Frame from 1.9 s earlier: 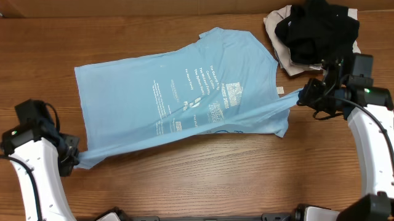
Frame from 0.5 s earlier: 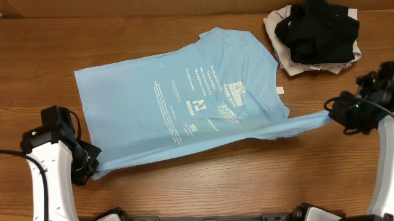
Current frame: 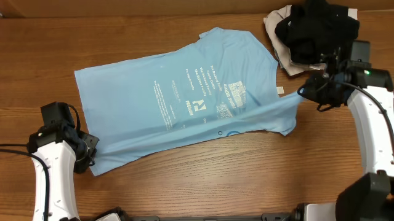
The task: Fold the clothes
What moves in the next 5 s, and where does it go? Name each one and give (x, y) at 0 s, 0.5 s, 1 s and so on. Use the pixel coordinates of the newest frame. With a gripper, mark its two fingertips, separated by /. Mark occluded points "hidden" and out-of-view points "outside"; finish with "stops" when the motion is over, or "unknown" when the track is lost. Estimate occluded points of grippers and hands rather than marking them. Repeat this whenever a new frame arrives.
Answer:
robot's left gripper: (88, 158)/(88, 157) (89, 153)/(89, 153) (89, 142)/(89, 142) (77, 134)/(77, 134) (79, 128)/(79, 128) (80, 134)/(88, 125) (58, 128)/(84, 106) (75, 150)/(100, 128) (91, 164)/(103, 151) (86, 162)/(93, 155) (86, 163)/(93, 156)
robot's right gripper: (306, 92)/(306, 92) (294, 82)/(294, 82) (290, 80)/(290, 80) (290, 80)/(290, 80) (289, 75)/(289, 75) (277, 73)/(301, 78) (282, 74)/(311, 81) (283, 95)/(311, 105) (279, 107)/(301, 115) (277, 108)/(299, 115) (278, 100)/(299, 107)

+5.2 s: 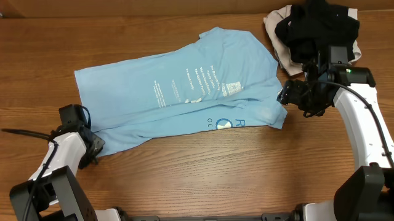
light blue t-shirt: (182, 93) (182, 93) (182, 93) (182, 94) (179, 95) (177, 96) (176, 96) (174, 97) (173, 99) stops
robot's left gripper: (86, 159)/(92, 153) (89, 152)/(89, 151) (81, 150)/(94, 141) (97, 164)/(106, 157) (96, 159)/(96, 159) (87, 158)/(87, 158) (86, 158)/(86, 158) (85, 158)/(85, 158) (77, 154)/(77, 154) (72, 160)/(81, 153) (56, 158)/(83, 140)
robot's right gripper: (278, 99)/(299, 106) (278, 99)/(299, 106) (278, 99)/(299, 106) (278, 98)/(299, 104) (277, 101)/(298, 108) (267, 116)/(285, 121) (267, 124)/(277, 128) (269, 125)/(269, 125) (283, 124)/(284, 124) (274, 132)/(290, 137) (275, 86)/(298, 92)

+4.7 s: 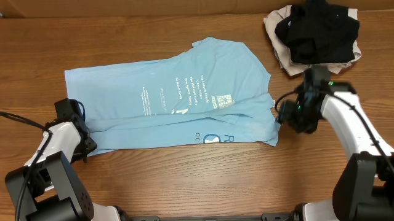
robot's left gripper: (65, 164)/(82, 152) (57, 132)/(85, 114) (50, 61)/(82, 49) (58, 63)/(87, 52) (57, 67)/(86, 57) (57, 68)/(87, 58) (58, 70)/(87, 60) (58, 72)/(88, 62) (51, 80)/(80, 69) (59, 78)/(82, 71) (78, 72)/(82, 71)
robot's right gripper: (276, 122)/(292, 128) (268, 75)/(292, 80) (266, 33)/(293, 34) (228, 14)/(251, 9) (243, 56)/(264, 55) (246, 70)/(264, 71) (254, 84)/(273, 86) (254, 84)/(275, 86) (247, 50)/(271, 49) (234, 50)/(255, 47) (230, 43)/(248, 40)

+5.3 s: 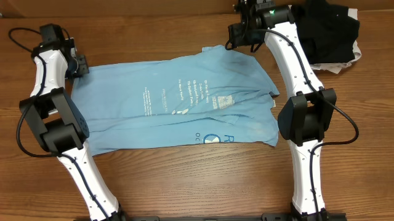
robot's left gripper: (79, 74)/(79, 74) (76, 81)/(76, 81) (76, 81)/(76, 81) (76, 81)/(76, 81) (76, 81)/(76, 81) (76, 82)/(76, 82) (76, 82)/(76, 82) (76, 82)/(76, 82) (76, 84)/(76, 84) (65, 70)/(65, 70) (58, 69)/(59, 69)
robot's right gripper: (230, 40)/(247, 37) (221, 40)/(238, 37) (217, 49)/(234, 45) (217, 52)/(221, 51) (226, 60)/(226, 60) (216, 90)/(225, 89) (210, 68)/(227, 66) (215, 67)/(223, 66) (236, 44)/(236, 44) (252, 37)/(252, 37) (255, 33)/(255, 33)

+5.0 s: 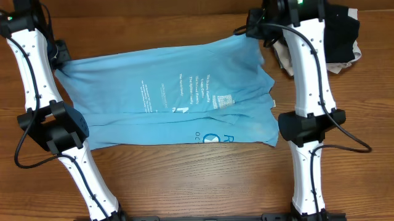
light blue t-shirt: (172, 96) (170, 105) (170, 110) (175, 116) (181, 120) stops
robot's left gripper: (58, 69)/(59, 69) (58, 77)/(58, 77) (61, 82)/(61, 82) (68, 96)/(68, 96) (67, 117)/(84, 112) (60, 111)/(83, 105) (34, 57)/(62, 46) (40, 62)/(67, 51) (40, 62)/(67, 51) (37, 62)/(64, 52) (34, 63)/(63, 52)
robot's right gripper: (255, 33)/(255, 33) (256, 65)/(256, 65) (264, 79)/(264, 79) (262, 96)/(262, 96) (253, 102)/(267, 105) (252, 96)/(269, 100) (244, 72)/(263, 75) (250, 76)/(266, 79) (250, 76)/(264, 78) (253, 81)/(255, 81) (259, 93)/(260, 93)

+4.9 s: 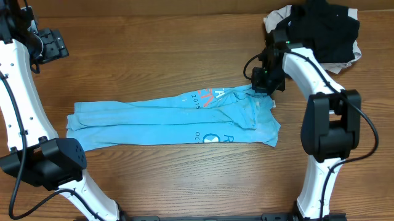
light blue t-shirt: (182, 120) (182, 120) (182, 120) (182, 120) (181, 120) (180, 120) (179, 120) (177, 119) (172, 118) (172, 114) (186, 114)
robot's left gripper: (34, 63)/(63, 52) (34, 63)/(63, 52) (34, 63)/(64, 52) (40, 77)/(74, 65) (63, 103)/(92, 93) (58, 124)/(85, 114) (64, 132)/(89, 124) (82, 125)/(83, 125) (68, 107)/(68, 107) (92, 83)/(92, 83) (151, 84)/(154, 84)
robot's right gripper: (258, 92)/(258, 92) (260, 99)/(263, 99) (261, 111)/(264, 112) (257, 87)/(274, 90) (258, 77)/(277, 80) (258, 73)/(276, 76) (257, 71)/(275, 74) (257, 72)/(276, 75) (250, 77)/(266, 82) (247, 86)/(262, 91) (257, 83)/(272, 88)

